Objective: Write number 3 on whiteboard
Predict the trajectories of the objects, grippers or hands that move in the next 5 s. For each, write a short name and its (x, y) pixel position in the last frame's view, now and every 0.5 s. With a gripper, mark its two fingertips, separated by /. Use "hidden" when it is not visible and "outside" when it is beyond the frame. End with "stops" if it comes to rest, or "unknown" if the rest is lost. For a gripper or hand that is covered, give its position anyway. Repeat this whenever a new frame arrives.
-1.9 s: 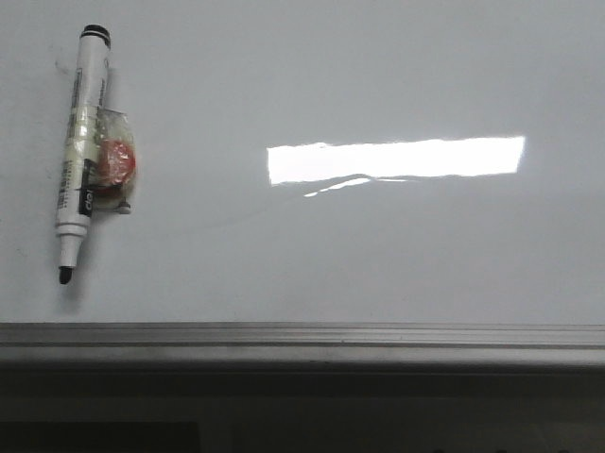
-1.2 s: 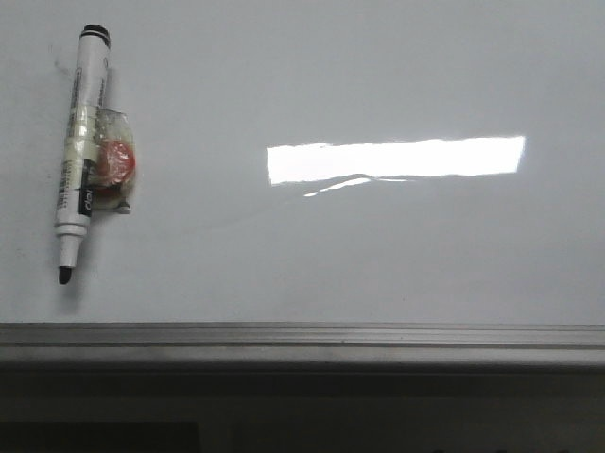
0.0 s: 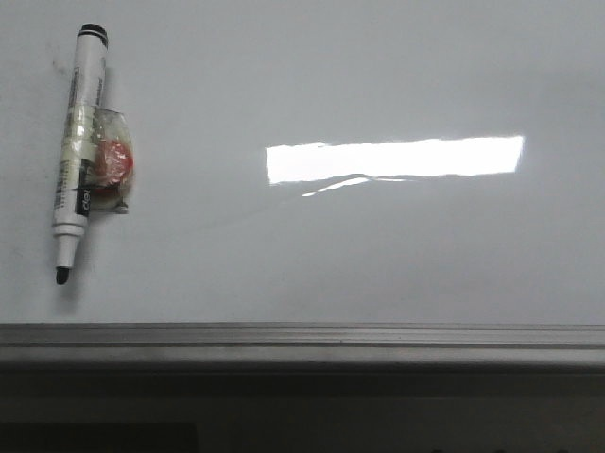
white marker with taped red magnet: (87, 155) (87, 155) (87, 155) (87, 155) (91, 155) (127, 159) (176, 156) (225, 153) (230, 151) (269, 2) (299, 1)
left gripper: outside outside outside (67, 168)/(9, 153) (116, 193)/(62, 177) (124, 221)/(83, 200) (168, 219)/(135, 184) (212, 217)/(187, 168) (215, 225)/(194, 167) (104, 60)/(38, 26) (81, 57)/(17, 31)
right gripper: outside outside outside outside outside outside outside (199, 108)/(298, 96) (237, 117)/(282, 111) outside outside

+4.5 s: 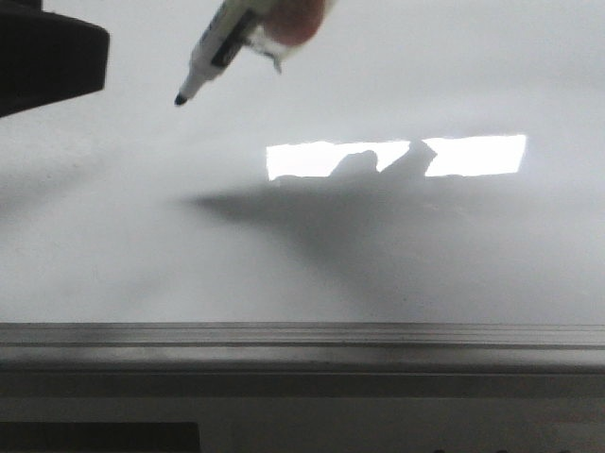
white marker with taped red magnet: (269, 2) (299, 1) (324, 25) (312, 73) (252, 100) (202, 110) (179, 103) (98, 108) (66, 109) (60, 129) (61, 131)
left gripper: (104, 60)/(38, 26) (81, 57)/(17, 31) (64, 45)/(4, 24) (73, 55)/(14, 21) (104, 121)/(43, 51) (152, 181)/(100, 103) (171, 193)/(123, 135) (111, 192)/(60, 170) (89, 186)/(30, 149) (106, 169)/(8, 109) outside
right gripper: outside outside outside (305, 31)/(346, 30) (240, 52)/(289, 53) (182, 55)/(238, 59) (157, 42)/(217, 45) (119, 7)/(297, 21) outside outside outside

